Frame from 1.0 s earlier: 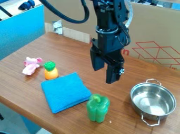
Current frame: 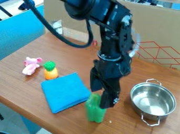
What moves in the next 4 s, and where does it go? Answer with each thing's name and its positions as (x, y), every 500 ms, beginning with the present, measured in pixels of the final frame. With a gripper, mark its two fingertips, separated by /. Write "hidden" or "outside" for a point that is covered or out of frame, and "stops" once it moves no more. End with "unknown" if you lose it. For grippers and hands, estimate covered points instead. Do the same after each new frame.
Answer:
green bell pepper: (96, 109) (96, 109) (97, 110) (96, 107) (109, 73) (119, 60) (121, 62) (122, 66) (123, 67)
black robot gripper: (96, 90)/(107, 107) (96, 95)/(103, 105) (96, 99)/(100, 104) (95, 95)/(99, 99) (107, 62)/(110, 65) (117, 52)/(120, 53) (119, 54)/(122, 55) (120, 57)/(125, 59) (122, 57)/(131, 61)

